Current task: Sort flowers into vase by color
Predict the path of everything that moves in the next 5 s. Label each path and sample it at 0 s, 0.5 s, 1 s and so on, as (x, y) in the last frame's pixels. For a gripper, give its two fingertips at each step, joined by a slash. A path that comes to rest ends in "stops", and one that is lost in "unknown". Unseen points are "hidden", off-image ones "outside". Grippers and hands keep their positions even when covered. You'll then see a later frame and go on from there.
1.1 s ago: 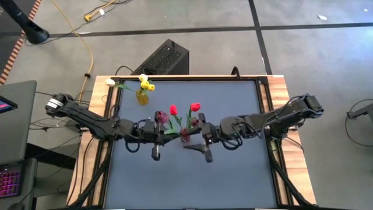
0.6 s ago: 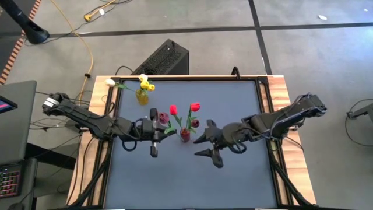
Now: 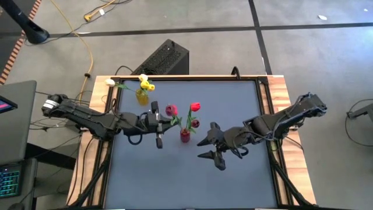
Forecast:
purple tulip: (174, 117) (174, 117) (181, 121) (180, 129) (179, 132) (180, 131) stops
robot's left gripper: (178, 122)/(178, 122) (180, 123)/(180, 123) (184, 126)/(184, 126) (185, 133)/(185, 134) (184, 131)/(185, 136) (174, 130)/(175, 135) (167, 123)/(167, 128) (159, 117)/(160, 122) (157, 116)/(157, 121) (150, 115)/(150, 120) (145, 114)/(145, 118)
robot's right gripper: (199, 157)/(198, 146) (198, 156)/(198, 145) (198, 156)/(198, 146) (198, 155)/(198, 145) (198, 155)/(198, 145) (199, 154)/(199, 144) (207, 143)/(207, 132) (219, 130)/(220, 120) (223, 123)/(225, 117) (223, 121)/(223, 118) (229, 119)/(229, 119)

